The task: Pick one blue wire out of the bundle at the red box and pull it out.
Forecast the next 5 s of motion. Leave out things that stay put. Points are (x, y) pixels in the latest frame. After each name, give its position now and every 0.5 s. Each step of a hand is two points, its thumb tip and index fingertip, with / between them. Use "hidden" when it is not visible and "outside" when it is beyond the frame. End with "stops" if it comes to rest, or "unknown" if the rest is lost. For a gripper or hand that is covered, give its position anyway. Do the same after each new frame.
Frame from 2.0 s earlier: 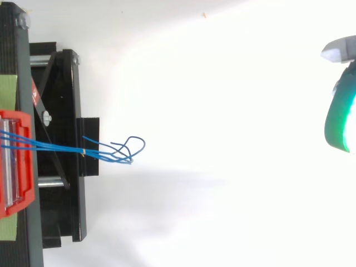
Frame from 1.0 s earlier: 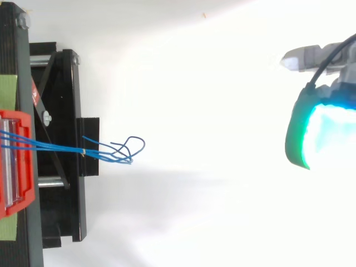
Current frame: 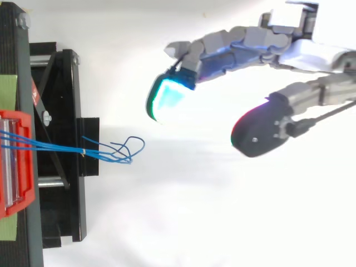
blue wire: (78, 150) (78, 150) (79, 149) (82, 146) (85, 142) (85, 134) (81, 119) (76, 120) stops
blue wire: (73, 150) (73, 150) (75, 149) (78, 146) (81, 143) (81, 135) (77, 119) (72, 120) stops
blue wire: (72, 150) (72, 150) (74, 149) (77, 147) (80, 144) (81, 136) (77, 121) (72, 123) (71, 127) (71, 127) (70, 135)
robot hand with glowing fingertips: (235, 136)/(164, 119) (154, 152)/(105, 122) (106, 167)/(71, 139) (101, 168)/(76, 145) (96, 169)/(81, 151) (93, 162)/(84, 147) (91, 142)/(86, 127) (89, 132)/(86, 118) (91, 135)/(88, 121) (90, 138)/(88, 122) (85, 138)/(84, 125)

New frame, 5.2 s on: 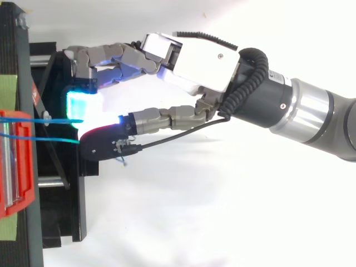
blue wire: (75, 121) (75, 120) (79, 125) (82, 129) (86, 131) (92, 131) (97, 133) (100, 136) (100, 135) (100, 132) (100, 130)
blue wire: (71, 122) (71, 123) (75, 128) (79, 133) (84, 135) (89, 135) (94, 137) (97, 141) (97, 140) (97, 137) (97, 135)
blue wire: (70, 141) (70, 140) (73, 145) (77, 149) (81, 151) (85, 152) (89, 154) stops
robot hand with glowing fingertips: (82, 138)/(82, 126) (73, 139)/(75, 130) (83, 142)/(85, 134) (92, 146)/(95, 137) (98, 147)/(101, 140) (101, 148)/(104, 140) (103, 151)/(107, 144) (105, 155)/(108, 148) (104, 154)/(107, 146) (103, 151)/(107, 144) (103, 149)/(106, 143)

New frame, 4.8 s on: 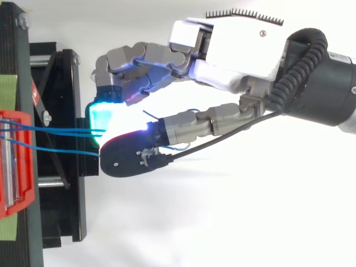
blue wire: (92, 153) (92, 154) (92, 154) (92, 154) (92, 154) (92, 152) (91, 151) (89, 152) (87, 152) (84, 152) (83, 152)
robot's hand: (121, 136) (121, 134) (122, 133) (122, 133) (121, 132) (121, 133) (120, 140) (139, 146) (139, 143) stops

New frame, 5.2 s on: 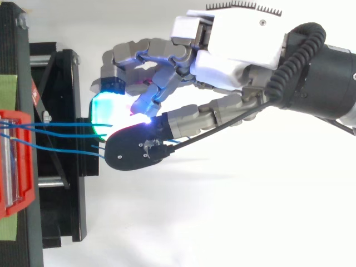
blue wire: (101, 125) (101, 125) (101, 128) (103, 140) (107, 153) (108, 158) (110, 151) (110, 151) (110, 151) (110, 150) (110, 148)
blue wire: (98, 136) (98, 135) (99, 138) (101, 149) (104, 159) (105, 164) (106, 158) (106, 158) stops
blue wire: (82, 152) (79, 150) (75, 152) (72, 159) (71, 166) stops
robot hand with glowing fingertips: (108, 146)/(108, 136) (106, 141)/(107, 136) (110, 142)/(108, 137) (119, 153)/(114, 150) (136, 163)/(130, 166) (138, 162)/(130, 175) (136, 152)/(130, 171) (140, 160)/(130, 170) (143, 166)/(130, 169) (139, 160)/(130, 168) (136, 146)/(130, 166)

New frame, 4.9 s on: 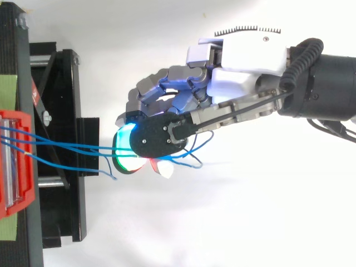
blue wire: (110, 148) (110, 146) (110, 145) (110, 143) (110, 142) (110, 139) (110, 136) (110, 134) (110, 135) stops
blue wire: (106, 155) (106, 154) (106, 152) (107, 151) (107, 149) (107, 147) (106, 144) (106, 143) (106, 144) (106, 145) (106, 147)
robot hand with glowing fingertips: (134, 145)/(130, 166) (145, 150)/(130, 165) (145, 156)/(132, 164) (146, 163)/(135, 163) (147, 165)/(136, 161) (148, 166)/(137, 159) (146, 158)/(135, 154) (141, 146)/(132, 151) (137, 137)/(132, 153) (132, 117)/(132, 155) (129, 111)/(132, 156)

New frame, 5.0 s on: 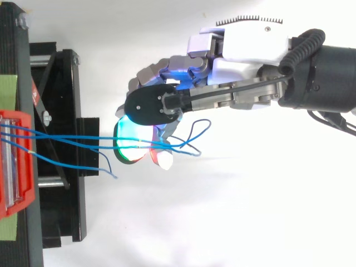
blue wire: (110, 138) (110, 138) (110, 138) (110, 138) (110, 138) (110, 138) (109, 130) (108, 118) (107, 112) (107, 114) (107, 117)
blue wire: (106, 147) (106, 148) (106, 149) (106, 148) (106, 148) (106, 148) (105, 141) (104, 132) (103, 129) (103, 131) (103, 133)
robot hand with glowing fingertips: (129, 111)/(132, 156) (139, 125)/(131, 157) (143, 150)/(131, 157) (139, 146)/(131, 156) (138, 145)/(131, 155) (138, 145)/(131, 155) (137, 138)/(131, 145) (136, 125)/(131, 129) (135, 118)/(131, 119) (133, 117)/(131, 122) (141, 137)/(131, 127)

